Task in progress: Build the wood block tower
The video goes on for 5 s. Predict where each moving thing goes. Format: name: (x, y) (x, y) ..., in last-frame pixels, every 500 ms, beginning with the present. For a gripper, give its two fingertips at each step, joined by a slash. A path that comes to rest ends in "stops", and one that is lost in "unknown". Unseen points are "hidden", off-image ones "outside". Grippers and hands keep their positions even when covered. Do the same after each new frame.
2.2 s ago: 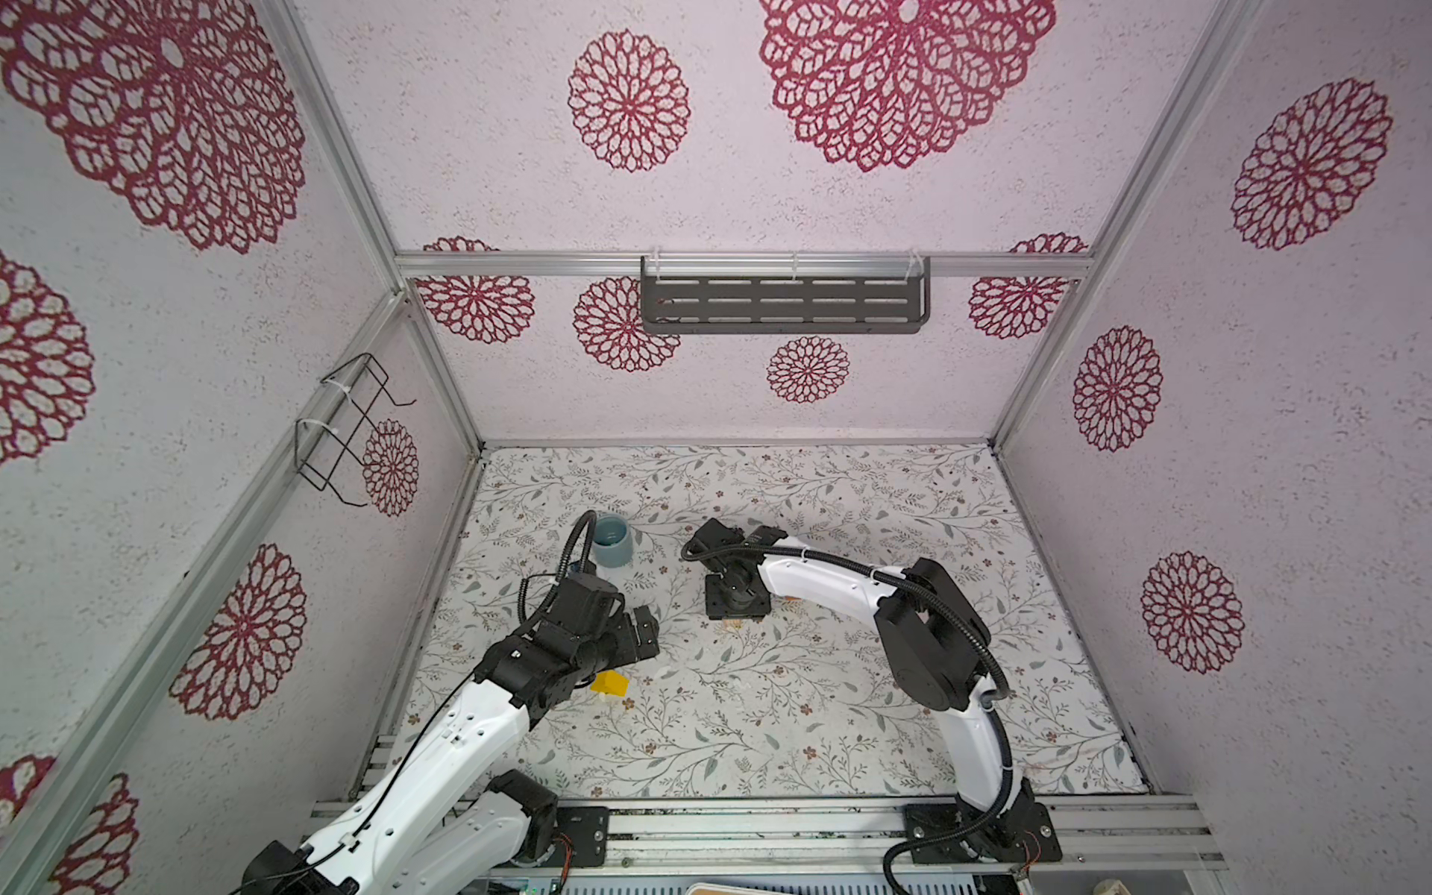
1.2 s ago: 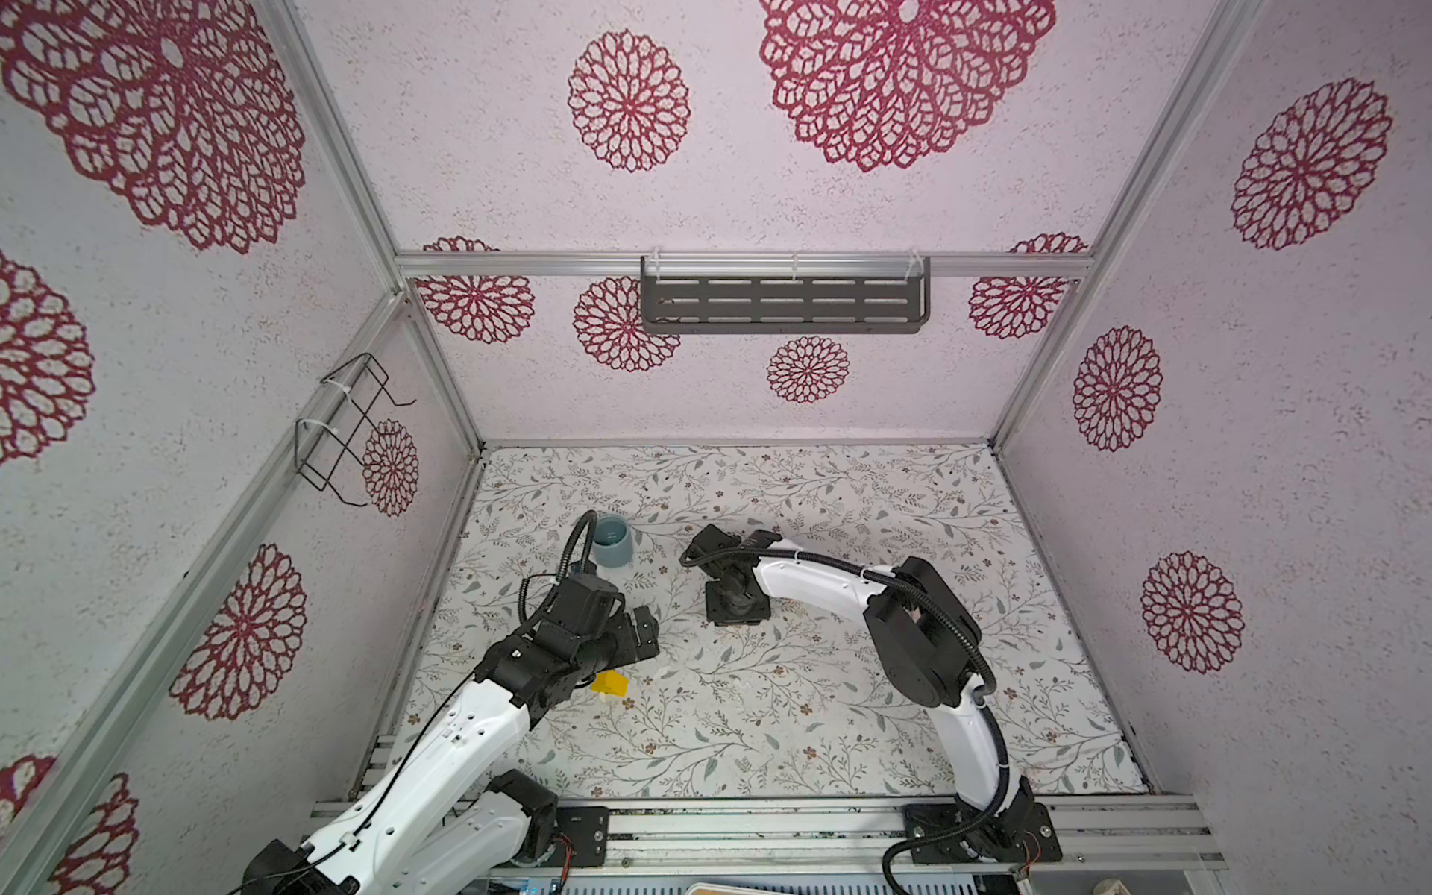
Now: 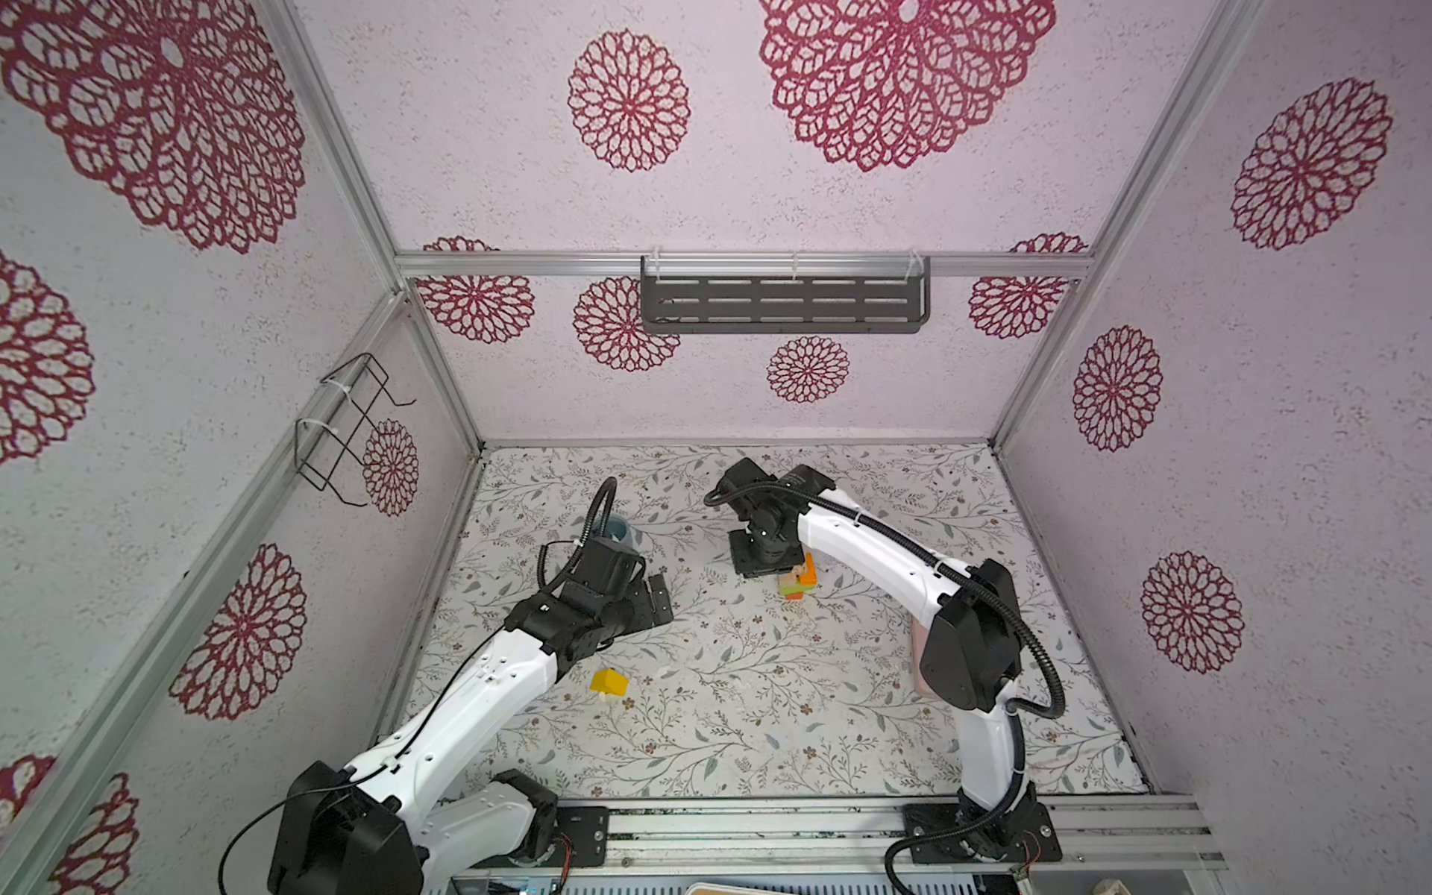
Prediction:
robot's left gripper: (613, 612)/(668, 596) (627, 597)/(681, 581) stops
robot's right gripper: (750, 569)/(768, 566) (784, 553)/(802, 550) stops

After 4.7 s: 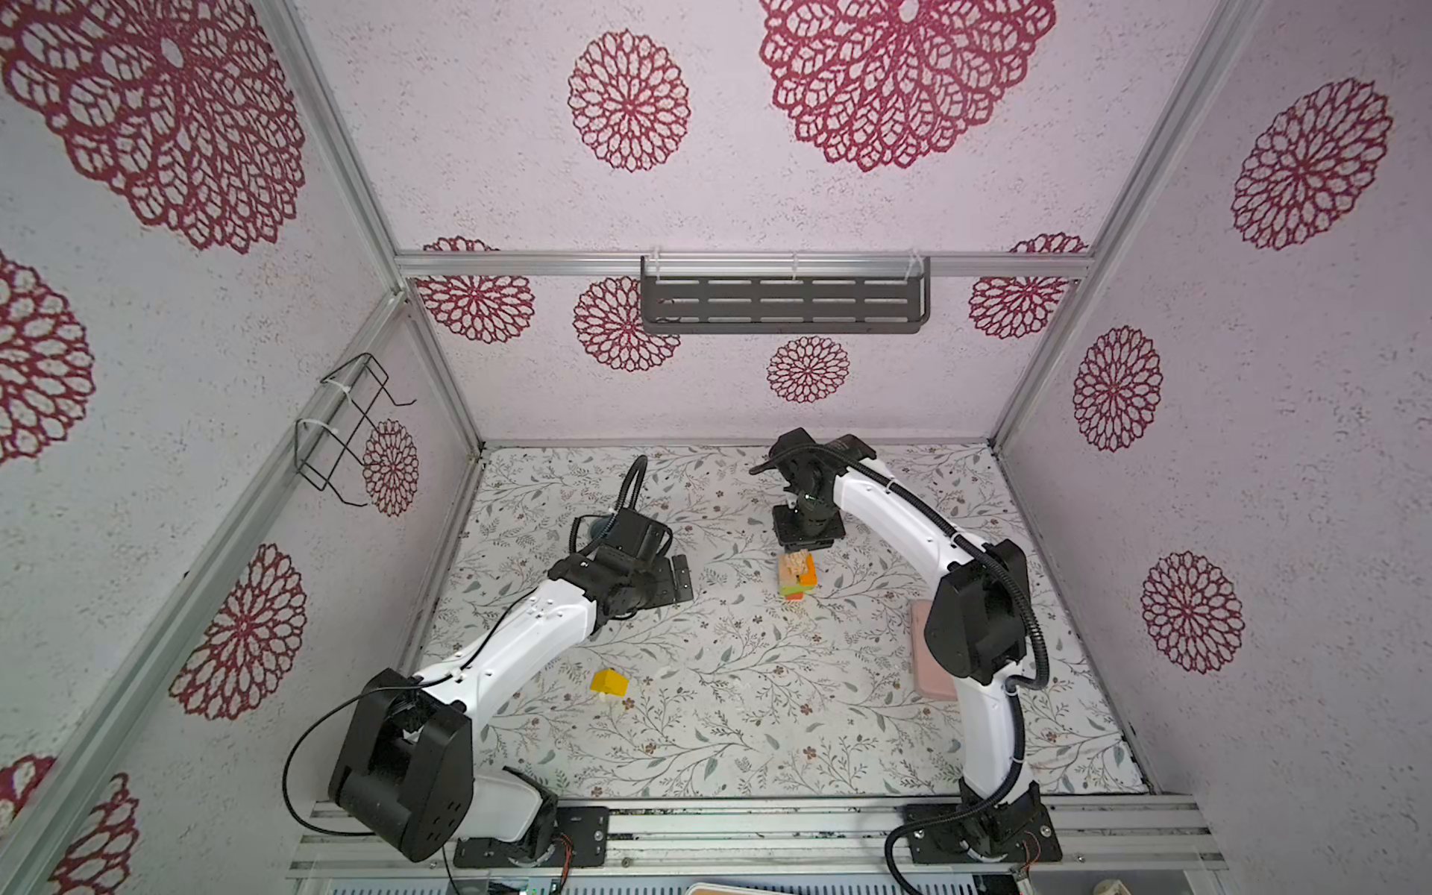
yellow wood block: (609, 682) (609, 682) (609, 682) (609, 682) (609, 682) (609, 682) (609, 682) (610, 683) (625, 675) (645, 657) (649, 655)
robot's left gripper: (631, 593)/(686, 581) (630, 593)/(686, 581) (631, 593)/(686, 581) (613, 584)/(672, 573) (558, 604)/(620, 589) (538, 677)/(592, 651) (542, 715)/(590, 679) (580, 703)/(622, 674) (610, 678)/(650, 652) (645, 634)/(685, 613) (619, 652)/(664, 635)
robot's right gripper: (789, 549)/(807, 547) (789, 549)/(807, 547) (787, 550)/(809, 547) (791, 531)/(820, 527) (832, 549)/(889, 542) (871, 590)/(926, 595) (875, 587)/(925, 596) (874, 586)/(922, 596) (871, 589)/(918, 599) stops

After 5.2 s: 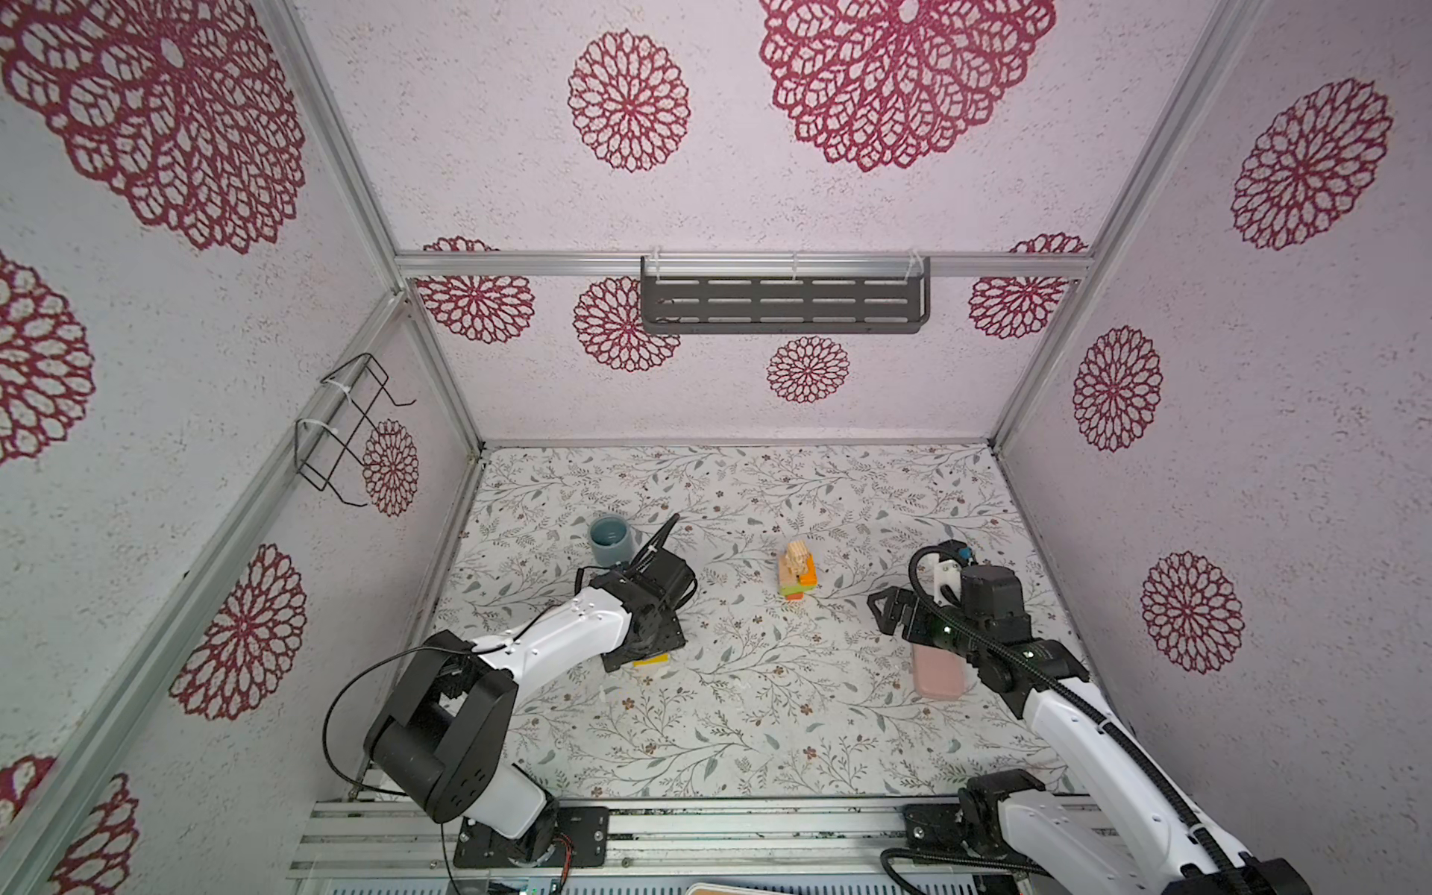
yellow wood block: (649, 656) hidden hidden (660, 651) hidden hidden hidden (720, 553) (747, 544) (781, 541) (796, 545)
robot's left gripper: (620, 655)/(665, 639) (639, 662)/(685, 640) (642, 663)/(687, 640) (647, 642)/(689, 621) (642, 656)/(675, 641) (651, 644)/(669, 637) (659, 597)/(679, 593) (688, 556)/(708, 554) (734, 537)/(754, 537) (770, 536)/(790, 537) (795, 533)/(814, 534)

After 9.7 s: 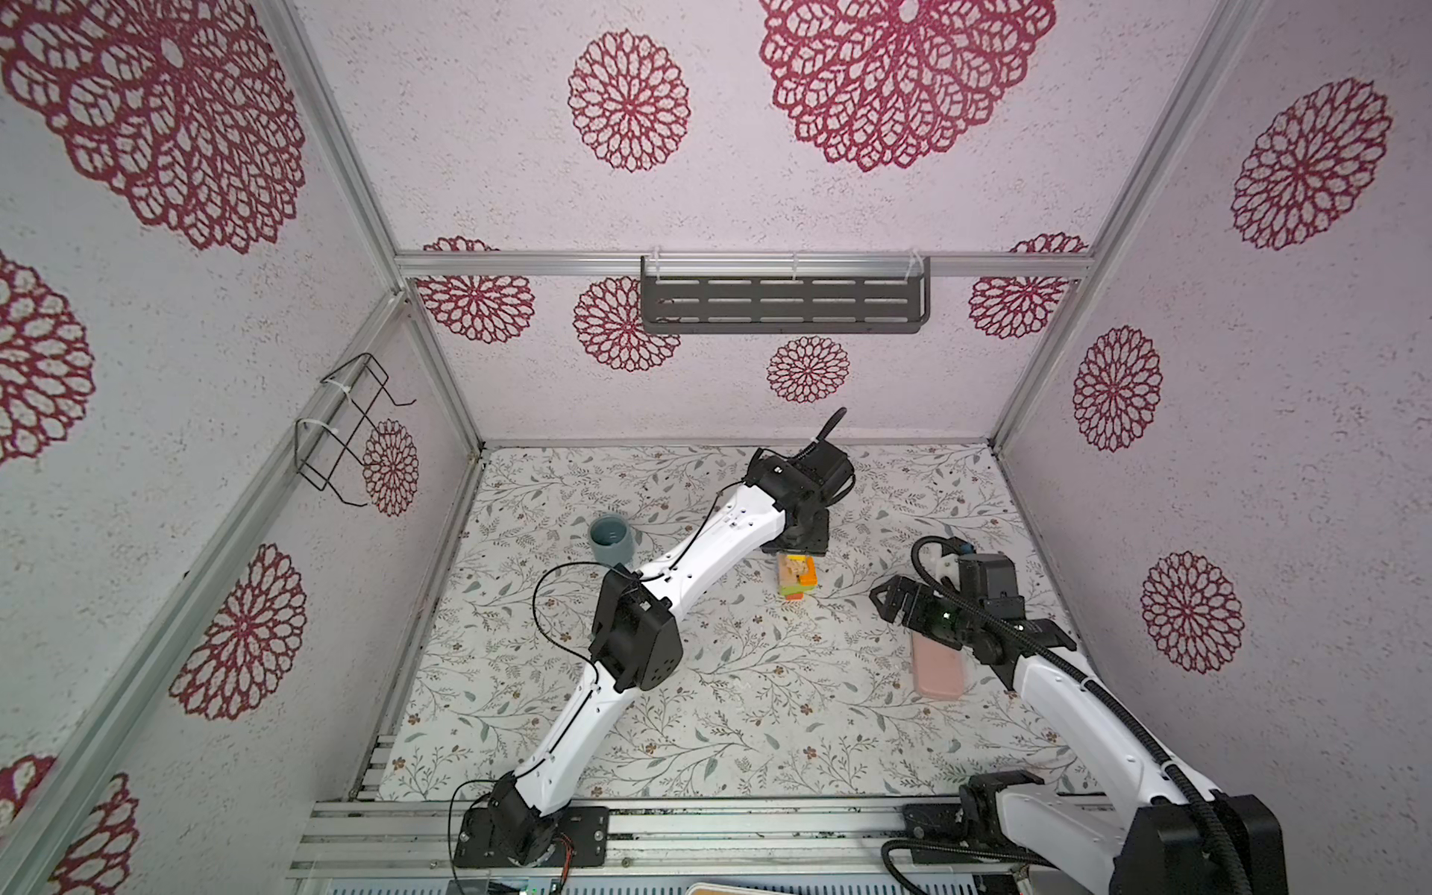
robot's left gripper: (780, 543)/(812, 545) (768, 535)/(824, 541) (676, 466)/(741, 465) (515, 523)/(589, 513) (447, 573)/(520, 540) (473, 568)/(535, 549) (479, 570)/(534, 550) (477, 567)/(532, 546) (496, 560)/(553, 546) (498, 557)/(554, 545) (489, 552)/(545, 537)
robot's right gripper: (872, 595)/(917, 614) (874, 594)/(920, 613) (888, 569)/(937, 590) (926, 532)/(983, 548) (925, 557)/(984, 571) (938, 584)/(998, 599) (935, 590)/(996, 603) (928, 583)/(989, 592) (924, 556)/(982, 563) (937, 574)/(996, 586) (928, 562)/(985, 571)

